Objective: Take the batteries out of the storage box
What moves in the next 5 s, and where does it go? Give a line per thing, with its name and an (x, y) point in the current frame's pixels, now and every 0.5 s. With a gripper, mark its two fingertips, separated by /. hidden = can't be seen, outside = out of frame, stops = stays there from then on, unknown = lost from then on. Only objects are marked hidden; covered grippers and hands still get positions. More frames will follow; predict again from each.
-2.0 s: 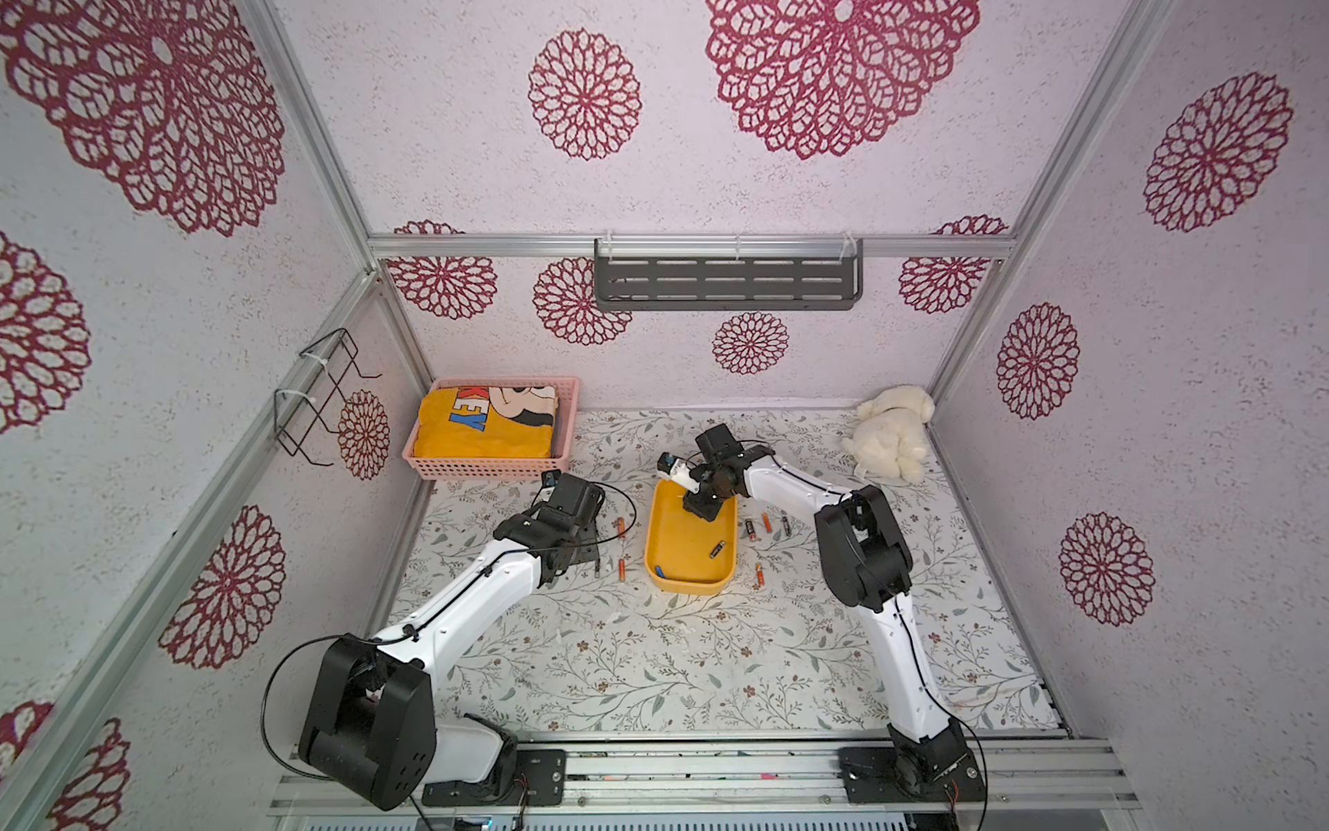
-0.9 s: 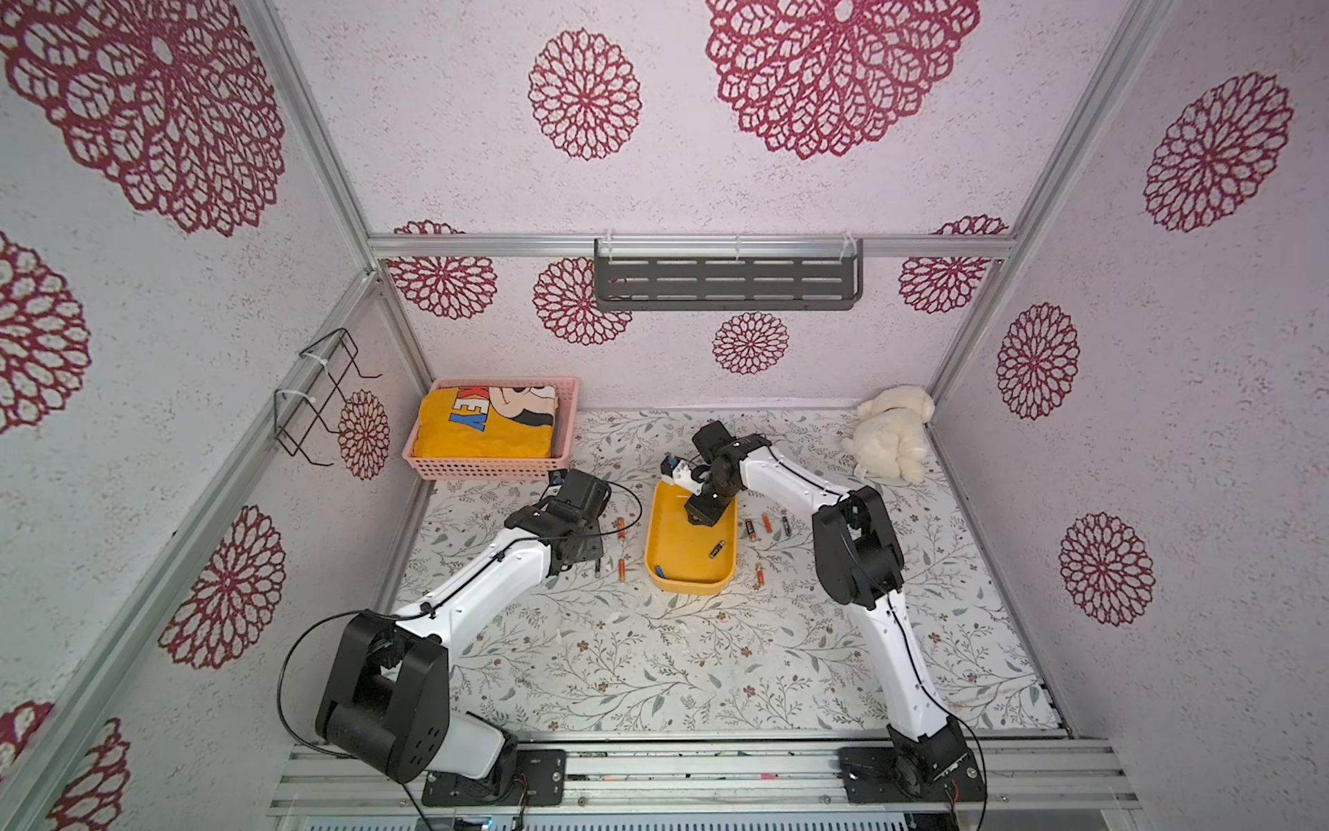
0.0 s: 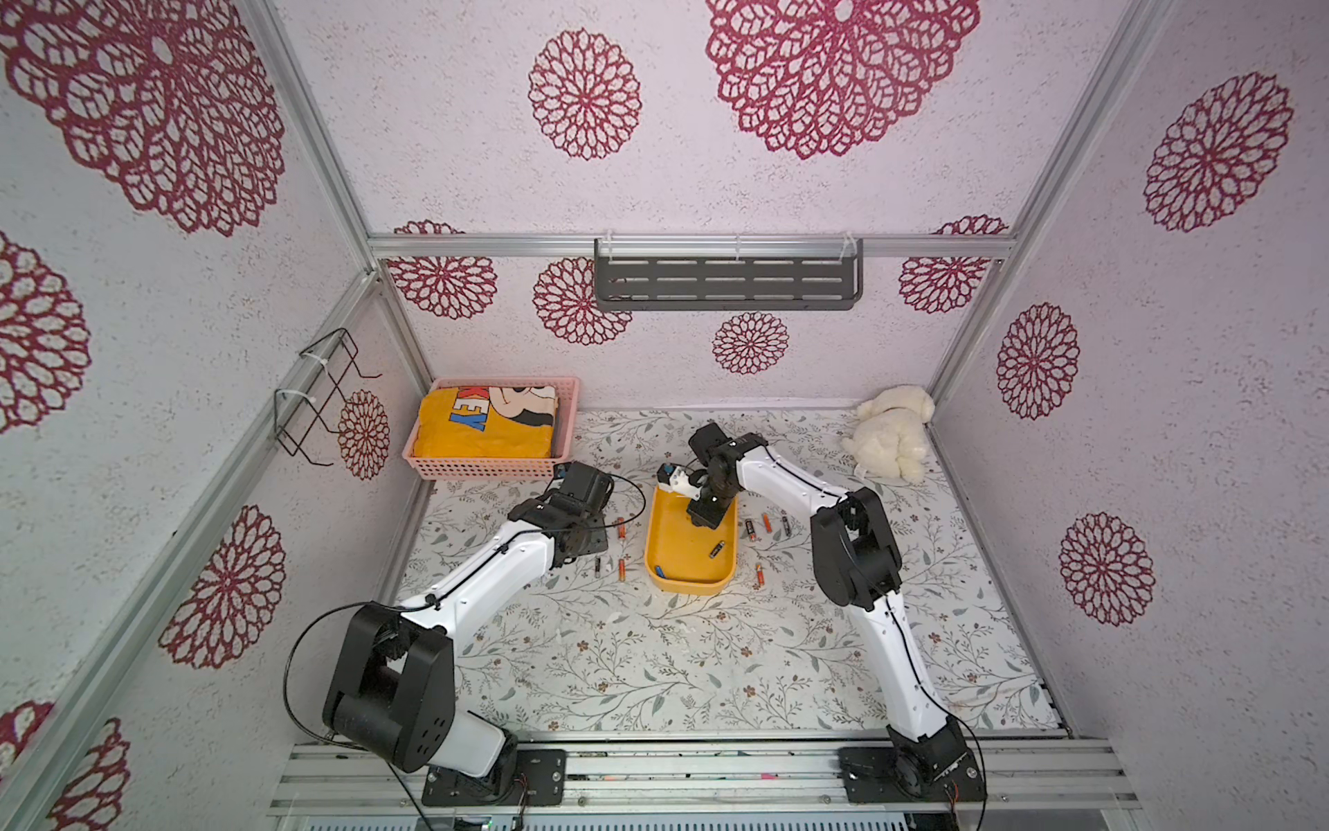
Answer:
robot's left gripper: (567, 539)/(591, 535) (568, 532)/(592, 527) (575, 522)/(599, 518) (605, 513)/(629, 511) (616, 522)/(640, 520) (647, 515)/(671, 515) (678, 525)/(702, 525) (696, 547)/(719, 550) (701, 548)/(723, 551) (692, 545)/(702, 547) (691, 547)/(692, 547)
robot's right gripper: (697, 522)/(699, 518) (691, 517)/(694, 514) (706, 481)/(711, 479) (776, 552)/(781, 552) (777, 567)/(782, 567) (777, 571)/(782, 571) (775, 557)/(794, 557) (794, 515)/(821, 515) (794, 533)/(820, 532) stops

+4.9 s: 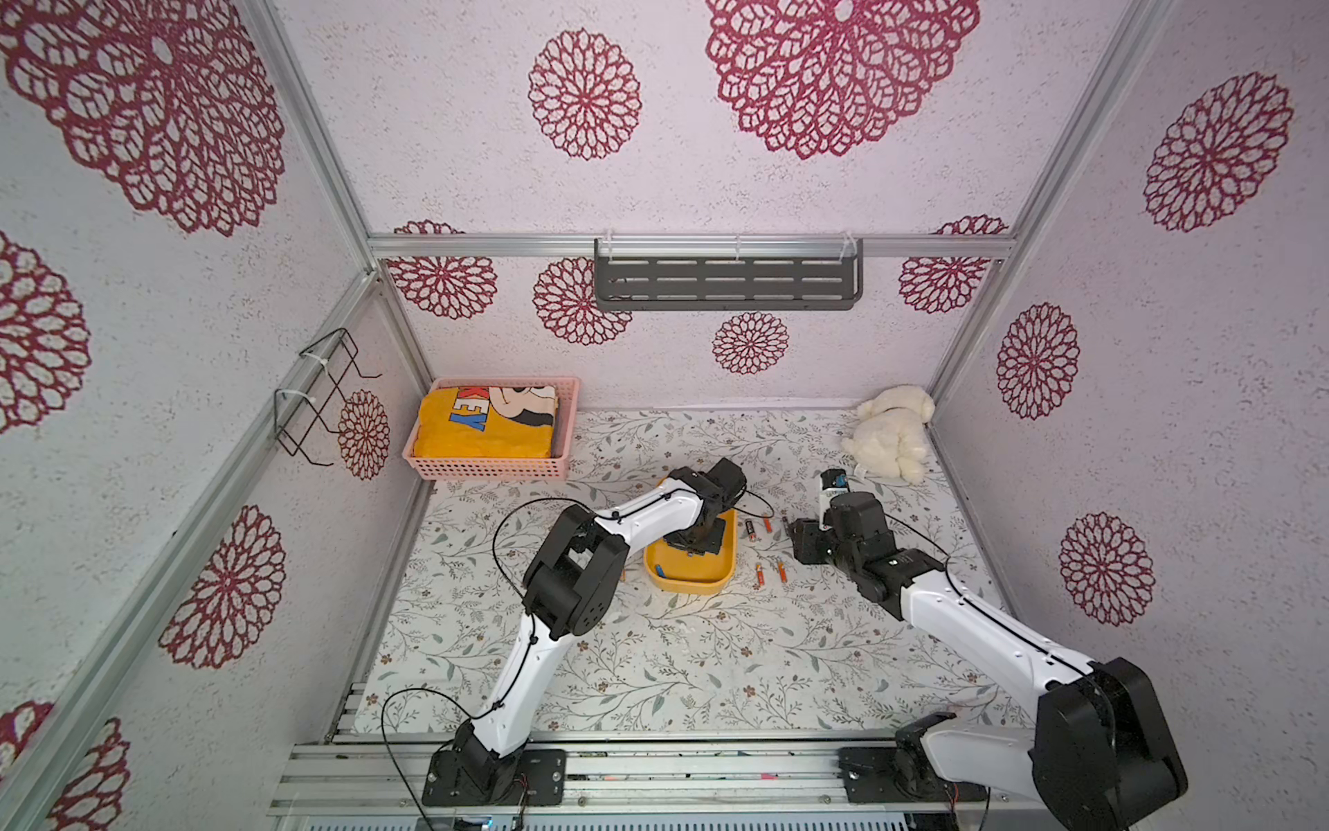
yellow storage box: (691, 532) (691, 532) (691, 532) (691, 532) (691, 532) (692, 532) (692, 533) (693, 534) (694, 544) (695, 570) (691, 579)
blue battery: (658, 569) (658, 569) (658, 569) (658, 569) (658, 569) (659, 570) (661, 570) (663, 571) (667, 583) (672, 611) (661, 602)
robot's left gripper: (692, 547)/(694, 548) (677, 529)/(679, 530) (628, 526)/(629, 526) (561, 567)/(562, 567) (573, 571)/(574, 571) (571, 558)/(587, 557) (559, 523)/(579, 521) stops
robot's right gripper: (790, 528)/(816, 528) (788, 528)/(814, 528) (783, 528)/(809, 527) (758, 532)/(782, 526) (711, 527)/(730, 511) (694, 524)/(711, 510) (708, 526)/(730, 524) (724, 542)/(744, 542) (732, 534)/(735, 535) (736, 555)/(739, 554) (737, 572)/(741, 571)

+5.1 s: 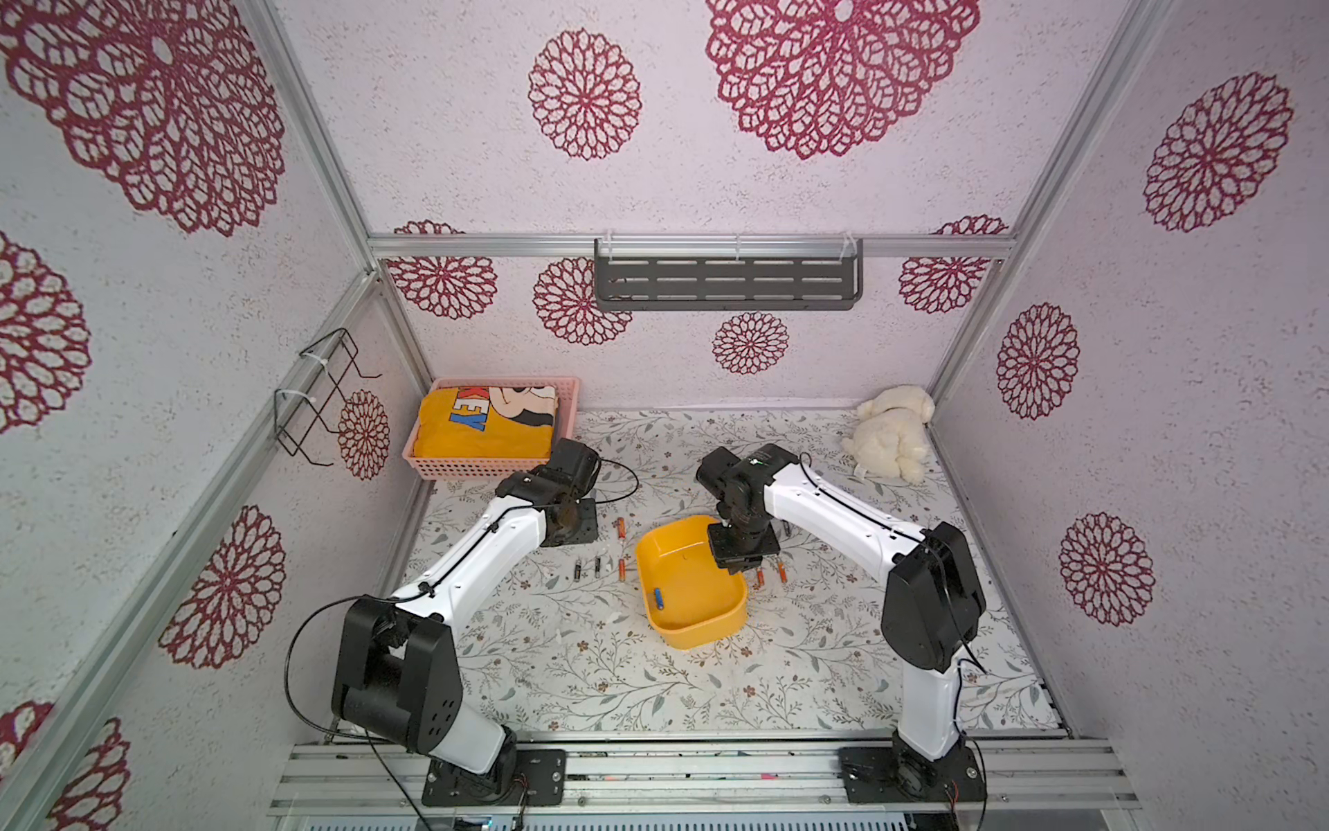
yellow storage box: (689, 580) (691, 565) (691, 554) (690, 545) (685, 537) stops
blue battery: (658, 598) (658, 557) (660, 532) (663, 519) (662, 508) (662, 506) hidden hidden hidden hidden hidden
robot's left gripper: (562, 532)/(583, 530) (567, 530)/(587, 527) (572, 527)/(592, 525) (573, 525)/(593, 523) (574, 528)/(594, 526) (570, 510)/(591, 507) (590, 519)/(611, 517) (593, 524)/(614, 523) stops
robot's right gripper: (732, 570)/(736, 570) (730, 552)/(734, 553) (730, 553)/(734, 554) (731, 552)/(735, 552) (719, 542)/(728, 543) (694, 495)/(721, 484) (677, 523)/(686, 488) (668, 521)/(670, 487) (663, 523)/(663, 493) (659, 515)/(659, 501) (656, 526)/(656, 517)

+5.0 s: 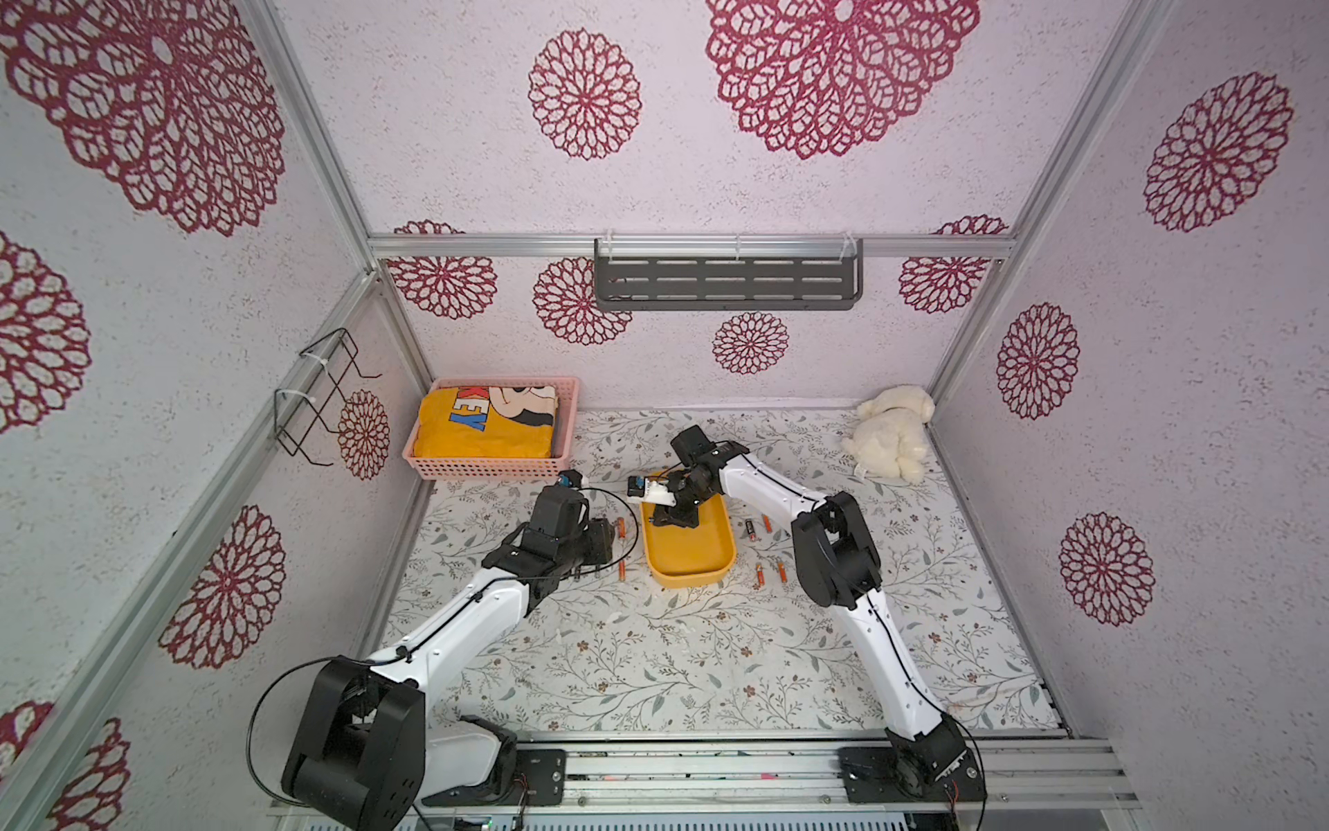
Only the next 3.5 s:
robot's left gripper: (593, 534)/(614, 532) (593, 531)/(614, 529) (594, 522)/(615, 520) (585, 505)/(608, 503) (631, 502)/(673, 516) (581, 502)/(633, 511) (437, 549)/(492, 520) (432, 547)/(484, 524)
robot's right gripper: (656, 526)/(656, 517) (656, 529)/(656, 525) (661, 530)/(663, 527) (730, 482)/(735, 480) (790, 562)/(795, 562) (796, 564)/(801, 564) (787, 547)/(817, 546) (868, 551)/(915, 559)

